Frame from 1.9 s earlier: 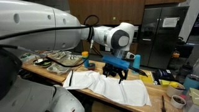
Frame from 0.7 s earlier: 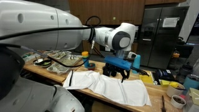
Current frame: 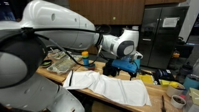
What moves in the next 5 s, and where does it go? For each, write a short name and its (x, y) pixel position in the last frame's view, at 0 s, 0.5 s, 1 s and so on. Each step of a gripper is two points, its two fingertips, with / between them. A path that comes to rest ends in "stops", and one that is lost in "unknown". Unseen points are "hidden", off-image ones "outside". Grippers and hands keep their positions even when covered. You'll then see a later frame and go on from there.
gripper: (130, 80)/(119, 76) (131, 81)/(120, 77) (130, 82)/(119, 77) (131, 83)/(121, 78) (135, 84)/(125, 79) (139, 87)/(129, 82) (143, 90)/(133, 84) (145, 94)/(135, 88) (146, 97)/(136, 90) (148, 98)/(138, 91) (150, 99)/(140, 92)

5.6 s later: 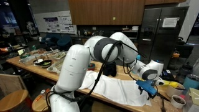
white towel with black stripe: (109, 87) (108, 87) (108, 87) (106, 87) (103, 86) (100, 85) (97, 84) (94, 83) (92, 83) (91, 82) (90, 82)
gripper: (148, 100)/(141, 94) (146, 99)/(145, 98) (146, 97)/(146, 97) (143, 89)/(143, 89) (136, 83)/(135, 83) (126, 77)/(126, 77) (117, 73)/(117, 73) (107, 69)/(107, 69) (98, 68)/(98, 68) (90, 69)/(90, 69) (85, 69)/(85, 69)

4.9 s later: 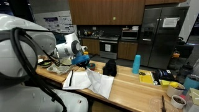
white towel with black stripe: (90, 82) (89, 82) (88, 83) (88, 83) (87, 83) (85, 83) stops
gripper: (86, 69)/(86, 69) (82, 70)/(82, 70) (78, 73)/(78, 73) (76, 76)/(76, 76) (73, 73)/(73, 73) (72, 71)/(72, 71) (70, 74)/(70, 74) (66, 77)/(66, 77) (69, 74)/(69, 74) (74, 70)/(70, 73) (78, 67)/(71, 71)

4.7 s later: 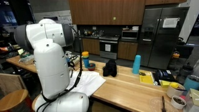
gripper: (75, 70)/(70, 73) (79, 66)/(72, 69) (81, 65)/(74, 68) (81, 66)/(74, 68) (86, 66)/(79, 68) (89, 68)/(82, 69) (89, 68)/(82, 69) (91, 69)/(84, 68) (90, 71)/(83, 70) (93, 77)/(86, 74) (96, 82)/(90, 78)

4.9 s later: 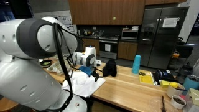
white towel with black stripe: (84, 83) (84, 83) (84, 83) (84, 83) (84, 83) (83, 83) (83, 83) (82, 82) (81, 80) (79, 80) (78, 79)
gripper: (96, 81)/(90, 77) (98, 83)/(92, 78) (98, 85)/(93, 80) (98, 86)/(93, 81) (99, 89)/(93, 84) (99, 90)/(96, 87) (98, 87)/(98, 86) (97, 81)/(97, 81) (88, 72)/(88, 72) (79, 70)/(79, 70) (75, 67)/(75, 67)

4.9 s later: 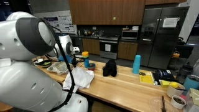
gripper: (75, 67)/(75, 67) (73, 67)/(73, 67) (70, 69)/(68, 69) (70, 68)/(66, 66) (79, 65)/(74, 63) (95, 67)/(89, 64) (96, 69)/(89, 65) (93, 70)/(86, 67) (94, 70)/(86, 67) (96, 67)/(89, 65) (100, 67)/(93, 65)

